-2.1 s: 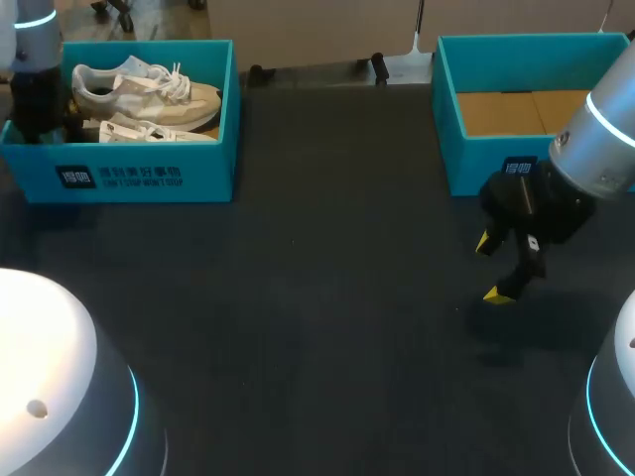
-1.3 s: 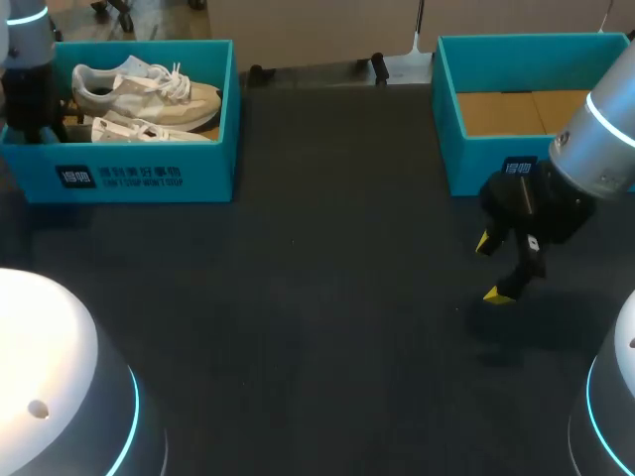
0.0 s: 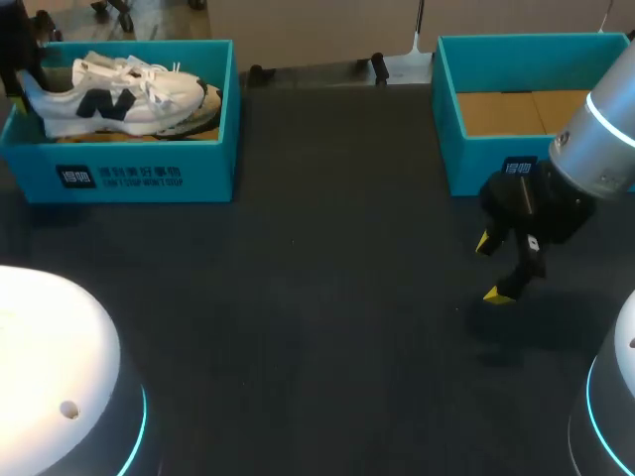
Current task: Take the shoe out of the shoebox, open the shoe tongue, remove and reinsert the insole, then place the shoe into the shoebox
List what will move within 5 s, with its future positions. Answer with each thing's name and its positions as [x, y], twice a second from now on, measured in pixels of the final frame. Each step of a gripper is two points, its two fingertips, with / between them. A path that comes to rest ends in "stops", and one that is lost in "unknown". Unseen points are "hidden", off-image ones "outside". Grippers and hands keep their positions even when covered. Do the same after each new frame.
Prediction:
white sneaker with black logo: [117, 99] [102, 72] [113, 81] [132, 110] [201, 183] [240, 230] [279, 277] [306, 308] [329, 332] [345, 348] [352, 353]
robot's left gripper: [40, 106]/[27, 107] [16, 78]/[3, 79] [23, 90]/[8, 91] [33, 119]/[17, 120] [102, 186]/[86, 186] [133, 216]/[117, 216] [177, 269]/[161, 269] [193, 280]/[178, 279] [235, 322]/[221, 321] [251, 331]/[238, 329] [258, 332]/[245, 330]

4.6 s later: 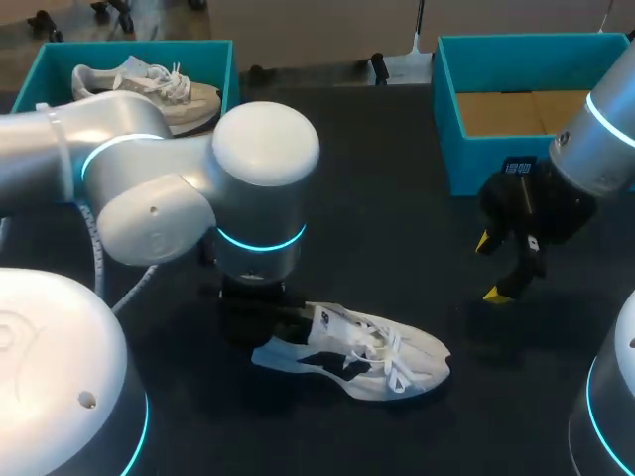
robot's left gripper: [255, 331]/[241, 329] [260, 331]/[247, 330] [268, 334]/[255, 332] [280, 336]/[251, 332] [299, 312]/[243, 317] [268, 291]/[211, 316] [242, 300]/[190, 333] [201, 282]/[161, 328] [187, 302]/[161, 354] [182, 305]/[164, 355] [188, 308]/[170, 355]

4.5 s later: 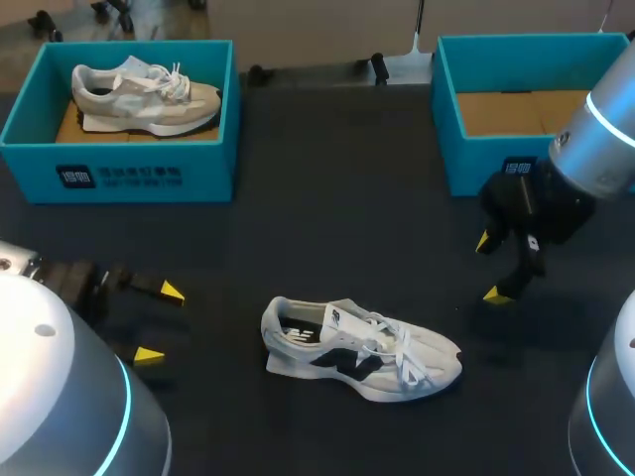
robot's left gripper: [182, 305]/[164, 355] [188, 308]/[170, 355] [210, 316]/[194, 363] [225, 320]/[209, 365] [234, 314]/[219, 358] [259, 310]/[245, 351] [277, 312]/[261, 353] [287, 315]/[271, 357] [296, 315]/[280, 358] [302, 317]/[288, 360] [309, 321]/[296, 364]

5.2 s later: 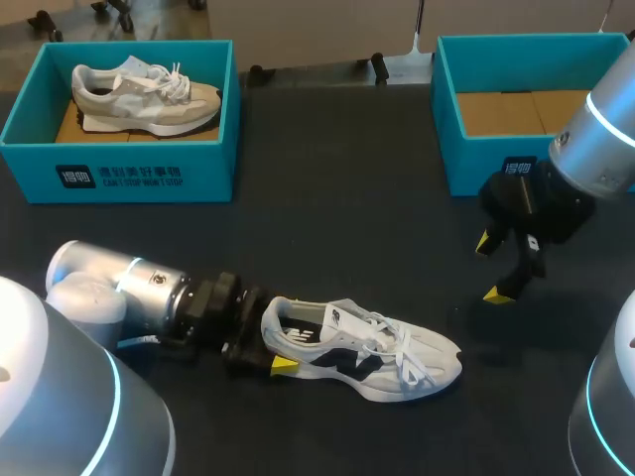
white sneaker with black logo: [360, 350] [361, 349] [353, 339] [348, 335] [342, 330] [343, 327] stops
robot's left gripper: [312, 322]/[298, 364] [319, 324]/[305, 364] [310, 318]/[299, 359] [298, 314]/[292, 355] [297, 314]/[294, 355] [299, 309]/[294, 350] stops
robot's right gripper: [490, 300]/[483, 257] [490, 300]/[483, 257] [490, 300]/[483, 257] [490, 300]/[483, 257] [490, 300]/[483, 257] [490, 300]/[483, 257] [490, 300]/[483, 257] [485, 293]/[485, 252] [441, 295]/[471, 258] [385, 282]/[439, 259] [355, 271]/[417, 262]

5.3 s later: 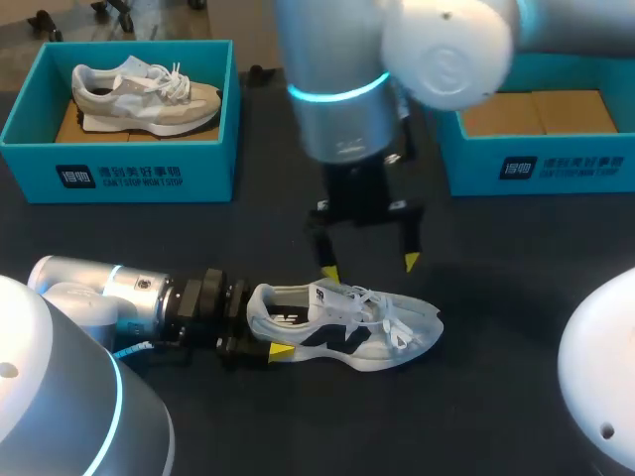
robot's right gripper: [341, 280]/[403, 270] [316, 290]/[373, 274] [300, 293]/[353, 273] [302, 299]/[354, 281] [295, 307]/[345, 288] [307, 313]/[356, 294] [324, 314]/[374, 297] [342, 300]/[390, 290] [346, 297]/[376, 293] [358, 302]/[367, 300] [394, 299]/[396, 299]

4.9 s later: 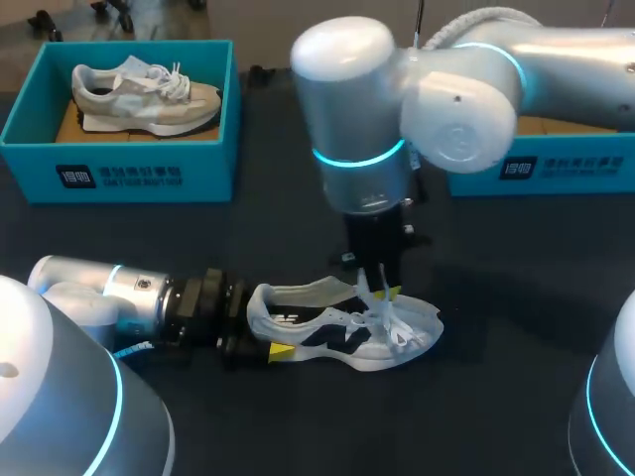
robot's right gripper: [384, 300]/[386, 300] [418, 307]/[420, 307] [428, 315]/[431, 315] [425, 308]/[445, 311] [427, 281]/[461, 279] [423, 259]/[447, 250] [389, 240]/[389, 240] [360, 247]/[360, 247] [322, 282]/[322, 282] [301, 289]/[301, 289] [293, 297]/[293, 297]

